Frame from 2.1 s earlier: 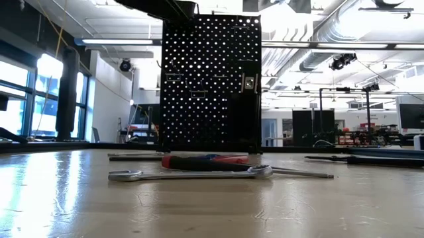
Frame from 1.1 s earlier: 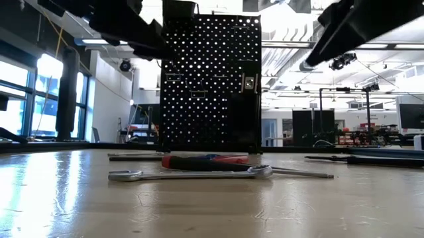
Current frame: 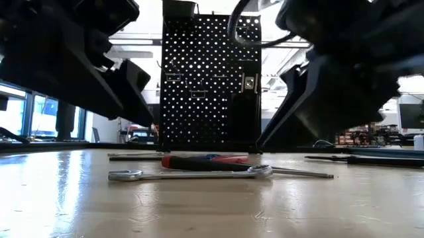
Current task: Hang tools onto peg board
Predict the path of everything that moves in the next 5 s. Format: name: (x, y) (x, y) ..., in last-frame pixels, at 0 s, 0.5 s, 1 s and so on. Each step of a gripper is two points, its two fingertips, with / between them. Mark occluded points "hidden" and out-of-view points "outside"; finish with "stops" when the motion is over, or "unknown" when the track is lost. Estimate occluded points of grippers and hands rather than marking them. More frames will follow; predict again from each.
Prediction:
large silver wrench: (191, 174) (190, 174) (187, 170) (185, 164) (185, 168) (185, 172) (185, 172) (185, 171) (184, 169) (184, 166) (183, 164)
robot's left gripper: (153, 103)/(123, 91) (144, 109)/(113, 100) (144, 110)/(112, 101) (138, 122)/(108, 117) (139, 123)/(107, 121) (159, 152)/(139, 161) (158, 152)/(139, 162) (156, 154)/(137, 164) (156, 155)/(137, 164) (155, 156)/(135, 165) (144, 164)/(132, 169)
robot's right gripper: (267, 147)/(262, 144) (263, 159)/(259, 155) (264, 176)/(260, 171) (267, 180)/(262, 175) (268, 181)/(264, 176) (266, 180)/(262, 175) (273, 172)/(267, 168) (255, 144)/(250, 141) (247, 163)/(244, 161) (246, 176)/(246, 176) (247, 177)/(247, 177)

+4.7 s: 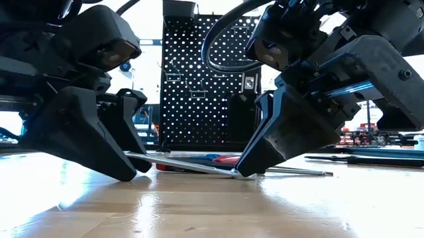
large silver wrench: (184, 165) (183, 164) (174, 161) (185, 110) (193, 71) (196, 54) (196, 48) (196, 41) (193, 27) (185, 9) (163, 30)
robot's left gripper: (148, 160)/(135, 166) (145, 157)/(132, 163) (140, 145)/(128, 149) (152, 93)/(141, 92) (163, 61)/(156, 59) (168, 42)/(165, 42) (170, 39)/(168, 39) (172, 35)/(171, 36) (169, 16)/(170, 17) (165, 3)/(168, 4) (141, 20)/(146, 23)
robot's right gripper: (247, 177)/(246, 176) (247, 176)/(246, 176) (257, 131)/(253, 130) (281, 100)/(276, 100) (296, 92)/(291, 92) (287, 85)/(285, 86) (274, 66)/(272, 70) (270, 68)/(269, 71) (268, 68)/(268, 70) (243, 24)/(246, 30) (239, 10)/(242, 16)

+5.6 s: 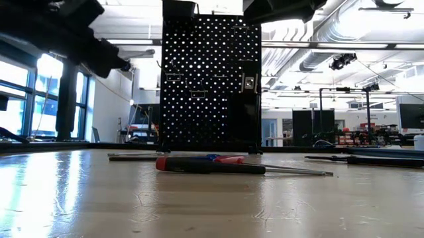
large silver wrench: (136, 56) (137, 60) (143, 61) (146, 69) (149, 79) (152, 89) (150, 89) (149, 89) (147, 89) (159, 90) (154, 89)
robot's left gripper: (121, 51)/(127, 54) (123, 57)/(129, 60) (130, 55)/(135, 58) (133, 61)/(139, 65) (136, 68)/(144, 72) (140, 71)/(148, 76) (143, 65)/(150, 68) (126, 93)/(130, 97) (120, 124)/(123, 127) (132, 147)/(135, 150) (142, 155)/(142, 155)
robot's right gripper: (246, 17)/(249, 22) (243, 24)/(245, 28) (238, 30)/(241, 33) (238, 30)/(241, 34) (238, 30)/(240, 33) (238, 30)/(241, 34) (256, 51)/(255, 54) (261, 52)/(259, 55) (251, 77)/(249, 78) (241, 77)/(241, 79) (241, 77)/(241, 78)

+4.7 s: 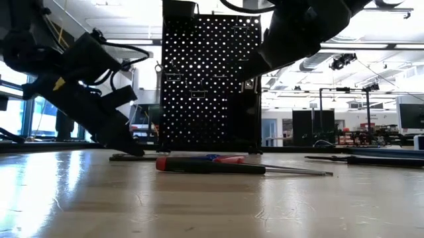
large silver wrench: (164, 90) (147, 89) (154, 91) (149, 90) (150, 90) (156, 90) (163, 90) (163, 90) (159, 91) (155, 91) (152, 91)
small silver wrench: (141, 155) (146, 156) (155, 157) (156, 157) (157, 157) (157, 157) (157, 158) (154, 159) (147, 160) stops
blue-handled file: (166, 158) (166, 158) (166, 158) (166, 158) (166, 158) (165, 158) (163, 159) (169, 160) (187, 160) (201, 162) (213, 163)
robot's left gripper: (136, 154)/(137, 155) (145, 152)/(145, 152) (150, 150)/(150, 150) (151, 148)/(151, 148) (151, 148)/(151, 148) (152, 147)/(152, 147) (157, 144)/(157, 144) (155, 144)/(155, 144) (153, 146)/(153, 146) (155, 137)/(151, 137) (146, 147)/(143, 148)
robot's right gripper: (241, 77)/(241, 78) (241, 77)/(241, 78) (237, 75)/(237, 76) (234, 75)/(235, 76) (218, 96)/(219, 96) (195, 127)/(197, 126) (196, 132)/(197, 132) (214, 152)/(214, 151) (246, 171)/(244, 170) (265, 170)/(262, 168) (216, 126)/(216, 125)

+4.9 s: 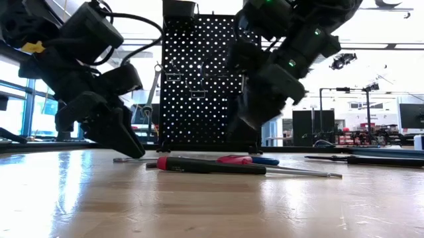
small silver wrench: (146, 160) (152, 160) (157, 160) (162, 160) (168, 161) (173, 161) (177, 161) (182, 161) (184, 161) (183, 161) (189, 160)
robot's left gripper: (144, 145)/(141, 147) (146, 154)/(144, 154) (153, 151)/(151, 151) (159, 146)/(157, 147) (159, 146)/(157, 146) (152, 130)/(148, 129) (152, 148)/(149, 148) (162, 157)/(160, 159) (165, 155)/(163, 156) (167, 145)/(165, 146) (182, 135)/(179, 136)
robot's right gripper: (228, 137)/(227, 136) (195, 148)/(196, 145) (191, 161)/(193, 157) (195, 165)/(195, 164) (196, 165)/(196, 165) (205, 154)/(204, 153) (204, 153)/(202, 149) (209, 171)/(205, 168) (212, 178)/(212, 177) (210, 172)/(210, 171) (210, 160)/(210, 160)

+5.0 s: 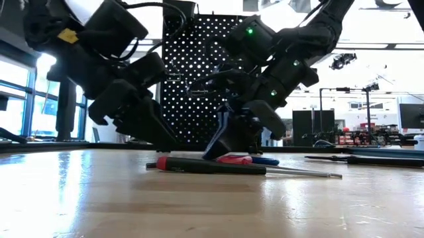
small silver wrench: (189, 160) (189, 160) (189, 160) (190, 160) (186, 160) (176, 160) (178, 160) stops
robot's left gripper: (182, 135)/(179, 136) (188, 135)/(185, 135) (198, 153)/(196, 155) (198, 155)/(197, 156) (198, 154)/(197, 156) (195, 157)/(195, 158) (191, 160)/(191, 160) (192, 160)/(192, 160) (192, 161)/(192, 161) (190, 146)/(189, 147) (188, 150)/(186, 154)
robot's right gripper: (210, 160)/(210, 160) (210, 145)/(210, 145) (225, 156)/(223, 153) (229, 165)/(227, 164) (225, 162)/(225, 162) (212, 144)/(212, 144) (218, 147)/(217, 147) (216, 150)/(213, 146) (214, 169)/(212, 167) (216, 170)/(216, 170) (216, 170)/(216, 170)

